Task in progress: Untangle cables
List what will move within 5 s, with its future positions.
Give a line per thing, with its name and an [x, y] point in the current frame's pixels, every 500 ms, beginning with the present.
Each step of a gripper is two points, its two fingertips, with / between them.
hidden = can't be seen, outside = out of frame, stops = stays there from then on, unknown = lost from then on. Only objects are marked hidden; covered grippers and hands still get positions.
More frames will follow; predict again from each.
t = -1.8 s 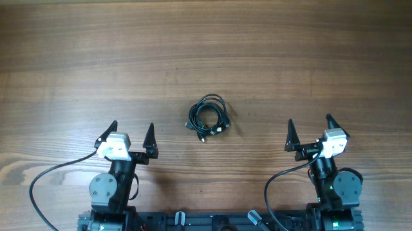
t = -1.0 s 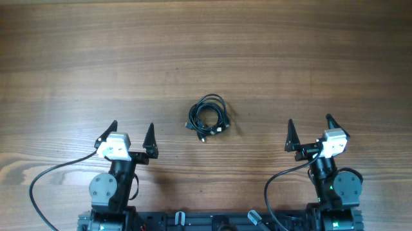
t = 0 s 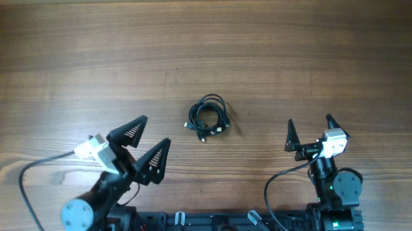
black USB cable: [209, 115] [209, 115] [209, 115] [209, 115] [209, 115] [209, 115] [209, 115] [209, 115] [209, 115] [213, 112] [217, 107]
robot's left gripper: [145, 116]/[167, 137] [147, 102]/[176, 99] [174, 93]/[208, 93] [175, 106]/[207, 101] [182, 103]/[209, 102] [190, 101]/[210, 103] [195, 104]/[208, 106] [196, 103]/[208, 105] [197, 102]/[209, 104] [203, 104]/[204, 104] [208, 94]/[209, 94]

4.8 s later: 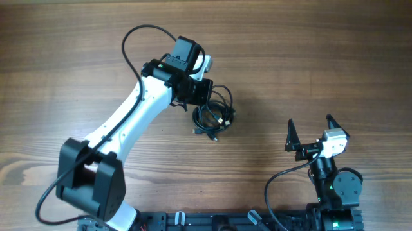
black USB cable: [216, 109] [218, 104] [220, 98] [223, 92] [223, 88] [223, 83] [223, 83] [230, 77] [250, 65] [262, 60] [263, 60]
thin black cable: [212, 119] [214, 117] [216, 115] [218, 114] [217, 113] [217, 112] [214, 114] [216, 118] [231, 117] [241, 111] [241, 112]
coiled black cable: [212, 119] [214, 118] [216, 116] [218, 115] [217, 114] [217, 114] [214, 115] [216, 120] [230, 119] [239, 112] [239, 114]
robot's left gripper: [208, 98]/[208, 98] [207, 96]/[207, 96] [210, 91]/[210, 91] [217, 65]/[217, 65] [211, 59]/[211, 59] [218, 49]/[218, 49] [219, 51]/[219, 51] [210, 63]/[217, 45] [189, 87]/[209, 67] [185, 102]/[211, 86] [204, 102]/[234, 104]
robot's right gripper: [291, 120]/[326, 115] [284, 123]/[314, 116] [290, 122]/[312, 116] [262, 125]/[275, 122] [261, 121]/[274, 120] [234, 111]/[247, 102] [217, 95]/[222, 92] [232, 80]/[232, 80] [254, 60]/[254, 60] [271, 47]/[271, 47] [271, 47]/[270, 47]

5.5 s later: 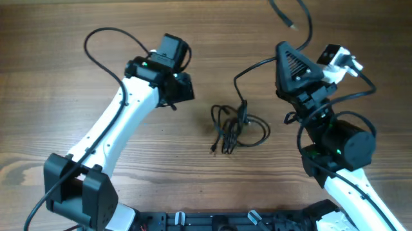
black USB cable: [265, 65] [277, 59] [289, 54] [297, 51] [286, 64] [276, 70] [264, 64] [265, 58] [246, 77] [244, 83] [237, 80]
thin black cable: [238, 129] [240, 115] [241, 102] [245, 97] [259, 125] [251, 129] [233, 125] [232, 120] [229, 121] stops
coiled black cable: [236, 130] [237, 116] [239, 102] [244, 97] [258, 125] [250, 129] [233, 125] stops
robot's left gripper: [170, 98]/[191, 93] [209, 110]/[229, 110] [230, 111]/[255, 118] [183, 95]/[205, 93] [229, 111]/[254, 117] [236, 114]/[241, 114] [163, 107]/[186, 99] [164, 109]/[193, 100] [171, 108]/[200, 100] stops
robot's right gripper: [280, 45]/[279, 45] [294, 27]/[293, 27] [302, 24]/[302, 24] [346, 34]/[346, 34] [314, 27]/[313, 27] [302, 27]/[302, 27] [274, 51]/[274, 51] [300, 9]/[300, 9] [237, 41]/[237, 41] [261, 68]/[286, 81] [226, 103]/[250, 110]

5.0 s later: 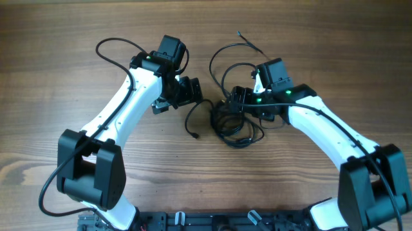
black USB cable: [237, 80] [236, 81] [234, 82] [230, 72] [234, 47] [252, 29] [257, 25] [274, 31] [276, 50] [288, 49] [287, 50]
thin black cable: [228, 122] [228, 122] [230, 118] [233, 111] [239, 103] [248, 98] [248, 95] [251, 100] [248, 104] [250, 102] [252, 101]
coiled black cable: [233, 124] [233, 124] [234, 122] [235, 120] [236, 118] [236, 117] [238, 114] [240, 111] [239, 112] [241, 110] [243, 108]
robot's left gripper: [170, 108]/[199, 100] [170, 108]/[199, 99] [170, 108]/[199, 99] [170, 107]/[199, 99] [170, 107]/[199, 99] [170, 107]/[199, 99] [170, 106]/[199, 98] [170, 106]/[200, 98] [170, 107]/[199, 98] [170, 107]/[199, 99] [204, 107]/[229, 107]
robot's right gripper: [227, 103]/[252, 110] [225, 105]/[238, 111] [235, 79]/[235, 79] [235, 43]/[235, 44] [258, 6]/[258, 6] outside outside outside outside outside [316, 12]/[317, 12]

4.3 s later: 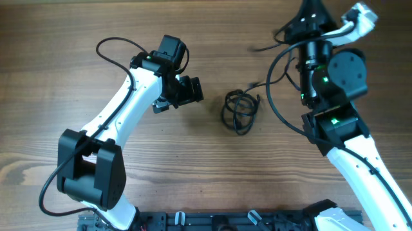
black USB cable: [288, 49] [287, 50] [286, 50] [285, 51] [300, 43] [304, 56] [306, 72] [359, 28] [371, 51] [372, 68] [373, 57]
thin black cable: [250, 103] [251, 101] [253, 100] [255, 99] [219, 83] [207, 81] [199, 81] stops
coiled black cable: [240, 110] [242, 108] [245, 107] [247, 105] [206, 103] [198, 103] stops
robot's left gripper: [170, 107]/[199, 99] [179, 106]/[208, 99] [215, 106]/[243, 105] [235, 107]/[250, 104] [197, 105]/[198, 105] [171, 111]/[197, 105] [167, 103]/[198, 95] stops
robot's right gripper: outside [334, 8]/[335, 8] [305, 14]/[305, 15] [298, 18]/[299, 19] [323, 4]/[324, 4] [337, 16]/[337, 16] [322, 40]/[323, 40] outside [350, 7]/[387, 12] [379, 77]/[406, 96] [369, 80]/[369, 80]

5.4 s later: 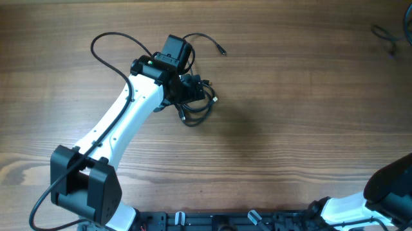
black USB cable: [390, 33] [383, 66] [376, 94] [376, 94] [376, 94] [352, 55] [343, 33] [354, 35] [357, 25] stops
robot's right gripper: outside [348, 20]/[364, 30] [361, 74]/[381, 87] [349, 93]/[353, 95] [342, 88]/[362, 92] [351, 18]/[352, 20] [369, 41]/[383, 65] [377, 56]/[384, 79] [372, 31]/[382, 51] [365, 47]/[384, 73] [265, 76]/[294, 84]

